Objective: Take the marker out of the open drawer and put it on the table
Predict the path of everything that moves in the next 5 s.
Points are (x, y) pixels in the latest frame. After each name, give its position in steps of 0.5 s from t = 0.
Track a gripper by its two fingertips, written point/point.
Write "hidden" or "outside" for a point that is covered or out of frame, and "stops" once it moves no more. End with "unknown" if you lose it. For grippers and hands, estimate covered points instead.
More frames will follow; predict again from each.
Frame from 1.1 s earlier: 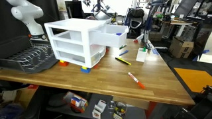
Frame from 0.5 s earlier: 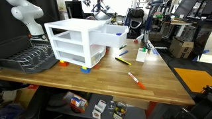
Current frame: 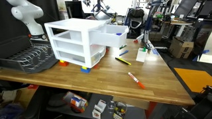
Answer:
gripper: (195, 26)/(196, 27) (188, 21)/(188, 23) (162, 8)/(162, 14) (137, 4)/(137, 9) (117, 6)/(119, 13) (107, 19)/(112, 27) (113, 19)/(119, 27) (114, 28)/(118, 35) (111, 31)/(116, 38) (110, 33)/(114, 37) (111, 34)/(112, 35)

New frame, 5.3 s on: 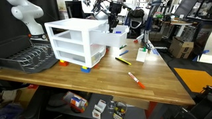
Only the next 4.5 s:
white marker with blue cap: (112, 32) (114, 25) (120, 14) (132, 8) (152, 18) (156, 39) (154, 56) (153, 63) (151, 66) (151, 68)
gripper: (110, 32)/(111, 33) (112, 26)/(113, 26) (115, 11)/(116, 11) (129, 8)/(130, 8) (150, 16)/(150, 17) (154, 38)/(153, 39) (152, 54)/(151, 55) (151, 61)/(150, 62) (149, 65)/(148, 66) (147, 62)/(144, 65)

